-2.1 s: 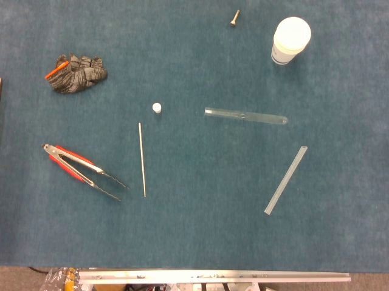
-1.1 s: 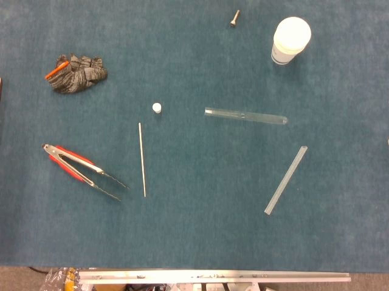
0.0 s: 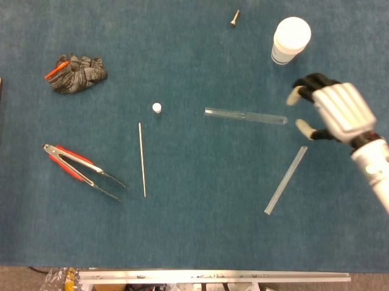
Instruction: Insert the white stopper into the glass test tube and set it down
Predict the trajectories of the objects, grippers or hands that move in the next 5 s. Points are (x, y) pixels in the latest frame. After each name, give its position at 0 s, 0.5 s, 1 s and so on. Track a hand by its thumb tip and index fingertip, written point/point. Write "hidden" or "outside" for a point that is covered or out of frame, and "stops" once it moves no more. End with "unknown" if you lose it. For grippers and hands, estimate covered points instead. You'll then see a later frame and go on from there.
glass test tube: (246, 116) (246, 116) (246, 116) (246, 116) (246, 116) (246, 117) (245, 117) (244, 116) (246, 110) (265, 92) (288, 77)
left robot hand: outside outside outside outside outside outside outside outside outside (33, 142)/(38, 112) (90, 140)/(99, 114)
right robot hand: (298, 122)/(289, 103) (270, 118)/(260, 101) (256, 122)/(247, 106) (248, 123)/(240, 109) (242, 122)/(235, 110) (241, 122)/(235, 111) (240, 123)/(234, 113) (239, 123)/(234, 113) (241, 116)/(237, 105) (261, 99)/(257, 86) (285, 85)/(282, 70)

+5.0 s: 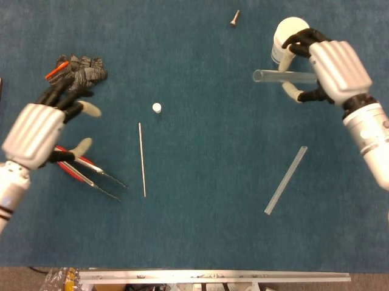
glass test tube: (288, 77) (308, 80) (318, 82) (325, 82) (328, 82) (327, 82) (327, 82) (328, 81) (311, 86) (278, 89) (245, 91)
white stopper: (157, 108) (157, 108) (157, 108) (157, 108) (157, 108) (157, 108) (156, 107) (154, 104) (130, 89) (112, 77) (108, 70)
left robot hand: (90, 140)/(99, 114) (132, 131)/(144, 109) (150, 123)/(162, 105) (158, 117)/(167, 101) (157, 114)/(165, 100) (155, 112)/(161, 101) (154, 111)/(159, 100) (152, 108)/(156, 98) (129, 94)/(132, 83) (110, 83)/(113, 70) (107, 76)/(109, 63)
right robot hand: (285, 85)/(282, 70) (305, 87)/(302, 73) (315, 89)/(313, 75) (321, 89)/(320, 76) (324, 89)/(322, 76) (324, 89)/(322, 76) (324, 89)/(322, 76) (326, 89)/(324, 75) (309, 92)/(308, 79) (276, 95)/(274, 82) (243, 97)/(241, 84)

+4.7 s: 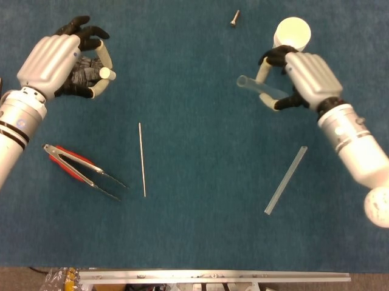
glass test tube: (263, 89) (233, 92) (214, 83) (194, 82) (179, 79) (167, 79) (160, 78) (158, 76) (157, 78) (158, 78) (180, 85)
white stopper: (108, 74) (108, 67) (105, 59) (116, 61) (126, 62) (131, 63) (134, 65) (136, 67) (138, 70) (136, 72) (153, 83)
left robot hand: (106, 80)/(109, 67) (108, 73)/(109, 60) (105, 66)/(106, 52) (115, 68)/(117, 55) (125, 68)/(127, 55) (131, 69)/(132, 55) (133, 71)/(134, 57) (135, 73)/(136, 59) (138, 76)/(139, 62) (133, 77)/(139, 51) (109, 77)/(117, 38)
right robot hand: (262, 95)/(260, 82) (231, 98)/(228, 85) (213, 89)/(210, 77) (193, 88)/(191, 75) (178, 86)/(177, 73) (167, 86)/(165, 73) (160, 85)/(158, 73) (158, 84)/(156, 71) (156, 85)/(154, 72) (158, 85)/(156, 72) (181, 92)/(179, 79)

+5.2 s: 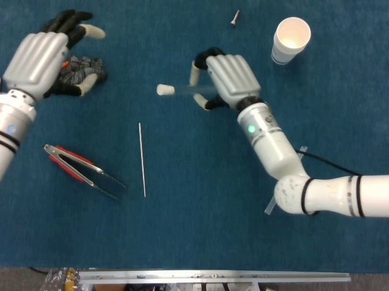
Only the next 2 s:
glass test tube: (193, 90) (212, 110) (209, 117) (207, 112) (207, 104)
white stopper: (165, 90) (181, 117) (174, 124) (170, 123) (168, 116)
left robot hand: (95, 76)/(103, 35) (63, 88)/(72, 48) (68, 101)/(77, 61) (55, 99)/(63, 59) (24, 93)/(29, 52)
right robot hand: (196, 96)/(193, 84) (213, 115)/(209, 105) (209, 123)/(204, 110) (214, 117)/(200, 88) (235, 102)/(220, 60)

